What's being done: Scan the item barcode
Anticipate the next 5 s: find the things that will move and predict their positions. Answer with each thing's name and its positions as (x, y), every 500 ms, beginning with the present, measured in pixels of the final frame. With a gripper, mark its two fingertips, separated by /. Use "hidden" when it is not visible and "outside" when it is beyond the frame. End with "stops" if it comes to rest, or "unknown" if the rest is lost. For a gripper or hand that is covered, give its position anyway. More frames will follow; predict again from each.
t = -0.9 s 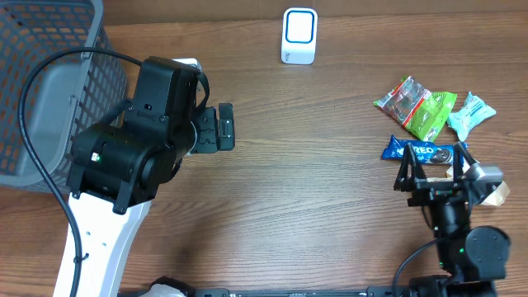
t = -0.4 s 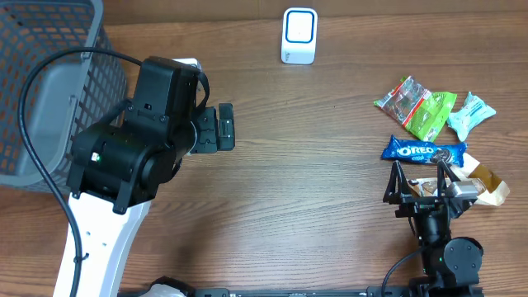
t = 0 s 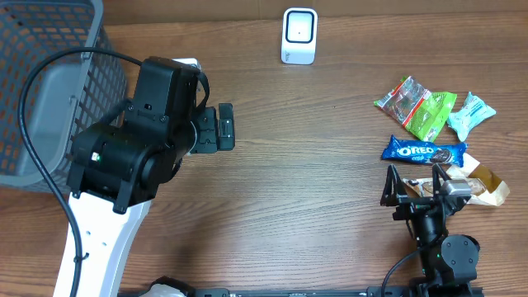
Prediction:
robot's left gripper: (171, 123)/(224, 119) (171, 123)/(224, 119) (171, 123)/(224, 119) (171, 123)/(224, 119) (105, 132)/(162, 118) (125, 156)/(176, 150) (140, 167)/(188, 164) (154, 175)/(198, 174) stops

